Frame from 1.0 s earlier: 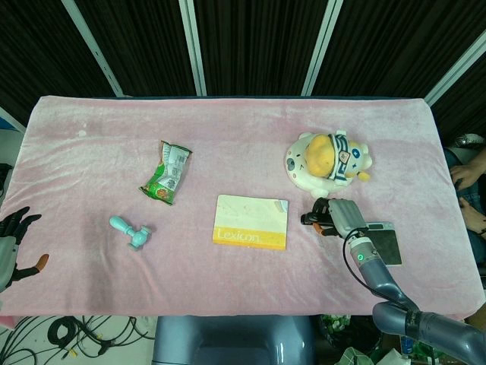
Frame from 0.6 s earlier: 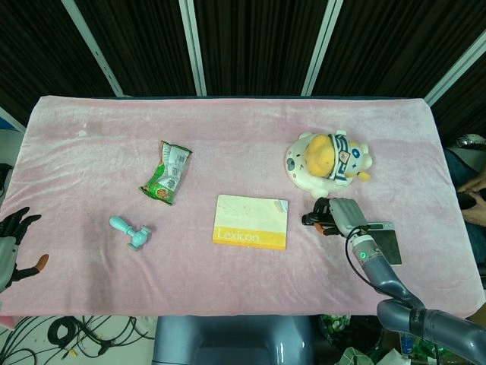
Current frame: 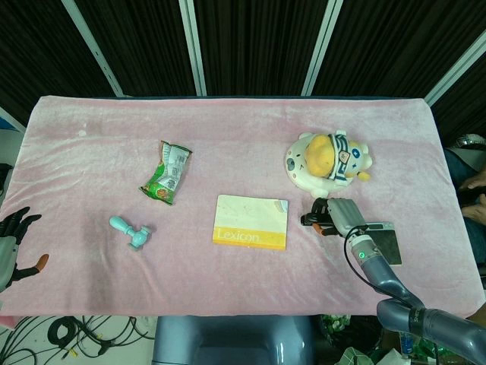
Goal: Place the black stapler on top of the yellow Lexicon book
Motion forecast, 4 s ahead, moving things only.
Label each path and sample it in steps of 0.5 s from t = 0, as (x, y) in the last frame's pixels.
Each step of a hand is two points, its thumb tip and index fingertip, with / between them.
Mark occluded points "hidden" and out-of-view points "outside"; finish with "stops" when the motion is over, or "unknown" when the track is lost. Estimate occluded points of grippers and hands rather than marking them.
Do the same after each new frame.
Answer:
black stapler: (322, 220) (322, 218) (308, 221) (279, 215) (257, 211) (255, 218) stops
right robot hand: (313, 224)/(311, 214) (314, 222)/(312, 212) (301, 224)/(298, 214) (269, 217)/(268, 208) (246, 213)/(245, 204) (244, 221)/(244, 211) (245, 224)/(242, 194) (264, 224)/(260, 186) (346, 240)/(350, 194)

